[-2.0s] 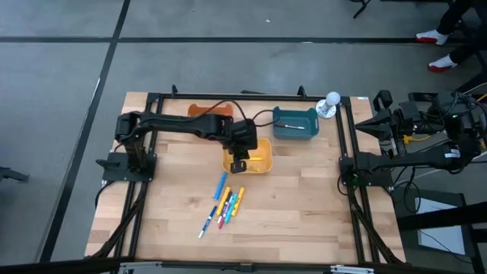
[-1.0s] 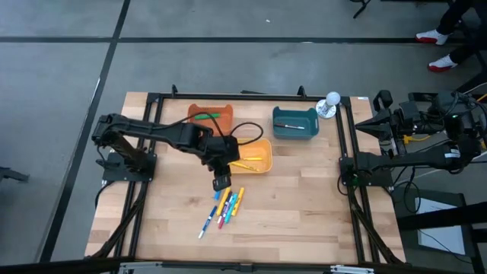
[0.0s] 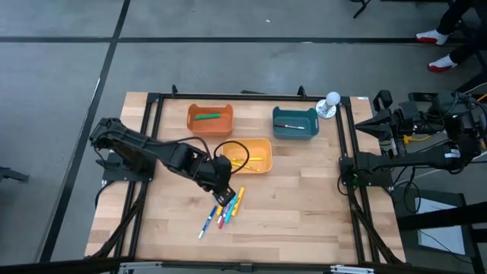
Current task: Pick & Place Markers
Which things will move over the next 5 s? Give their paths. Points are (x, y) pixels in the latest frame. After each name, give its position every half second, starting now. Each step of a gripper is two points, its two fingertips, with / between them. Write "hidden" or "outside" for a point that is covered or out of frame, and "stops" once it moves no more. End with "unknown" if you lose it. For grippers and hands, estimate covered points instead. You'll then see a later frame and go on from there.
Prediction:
robot's left gripper: (224, 188)/(227, 192) (220, 188)/(228, 194) (219, 188)/(225, 192) (219, 182)/(226, 187) (215, 181)/(226, 188) (214, 182)/(224, 189) (212, 188)/(221, 194) stops

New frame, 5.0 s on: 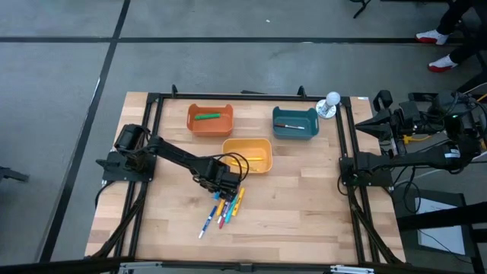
blue marker: (220, 186) (220, 186) (219, 186) (217, 185) (217, 183) (218, 176) (218, 165) (220, 152) (223, 142) (224, 134) (219, 119)
robot's left gripper: (214, 188)/(223, 193) (213, 187)/(222, 192) (214, 188)/(219, 191) (215, 189)/(218, 190) (215, 188)/(217, 189) (217, 179)/(220, 180) (217, 171)/(219, 172) (218, 157)/(220, 158) (222, 146)/(224, 148) (222, 138)/(223, 140) (218, 122)/(220, 124)

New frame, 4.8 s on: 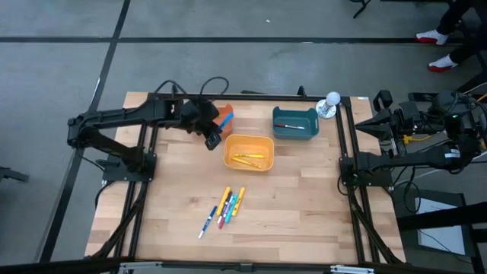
blue marker: (221, 126) (215, 109) (214, 109) (212, 109) (211, 111) (210, 116) (210, 121) (210, 123) stops
robot's left gripper: (220, 128)/(221, 131) (214, 111)/(215, 113) (207, 99)/(208, 101) (208, 105)/(208, 108) (208, 113)/(208, 116) (207, 120)/(207, 122) (207, 121)/(207, 124) (206, 120)/(207, 125) (204, 118)/(205, 123) (202, 122)/(202, 122) (204, 114)/(204, 114)

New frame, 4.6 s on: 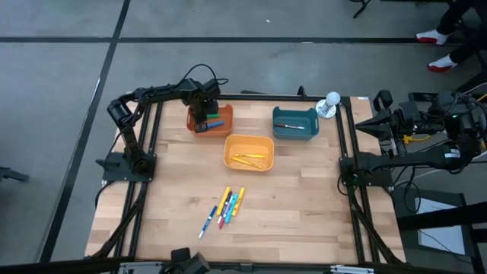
robot's left gripper: (202, 122)/(202, 122) (205, 112)/(205, 112) (210, 115)/(210, 115) (215, 133)/(215, 133) (215, 155)/(215, 155) (212, 175)/(212, 175) (210, 187)/(210, 187) (214, 195)/(214, 195) (218, 196)/(218, 196) stops

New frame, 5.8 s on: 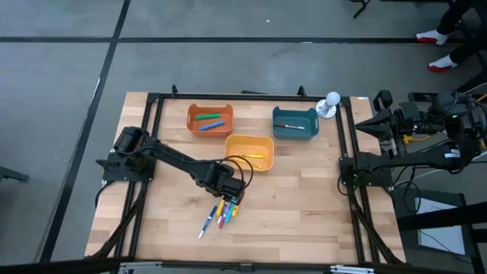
yellow marker: (223, 201) (223, 201) (222, 201) (221, 201) (221, 200) (220, 199) (220, 199) (222, 197) (222, 194) (227, 184) (225, 169)
blue and white pen: (208, 221) (208, 221) (208, 221) (207, 221) (205, 220) (199, 218) (192, 216) (183, 215) (175, 214) (166, 214) (159, 215)
robot's left gripper: (221, 191)/(228, 195) (221, 191)/(228, 195) (220, 193)/(227, 197) (219, 194)/(226, 198) (221, 195)/(224, 196) (221, 195)/(224, 197) (221, 194)/(223, 196) (223, 192)/(226, 193) (226, 188)/(229, 189) (231, 175)/(233, 176) (235, 166)/(237, 168)

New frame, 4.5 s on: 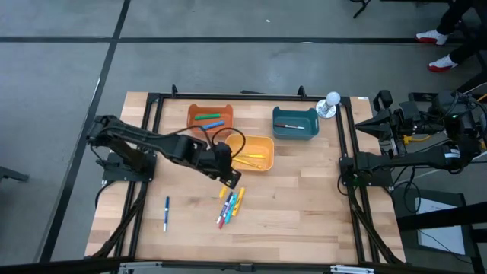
yellow marker: (227, 184) (225, 169) (223, 154) (220, 139) (212, 124) (205, 110) (203, 105) (204, 105) (206, 111) (208, 116) (210, 121)
blue and white pen: (166, 214) (159, 215) (151, 216) (145, 216) stops
robot's left gripper: (231, 175)/(233, 176) (235, 166)/(237, 168) (236, 148)/(238, 151) (223, 134)/(224, 136) (216, 120)/(217, 123) (209, 106)/(210, 109) (207, 100)/(208, 103) (209, 103)/(209, 106) (211, 110)/(211, 113) stops

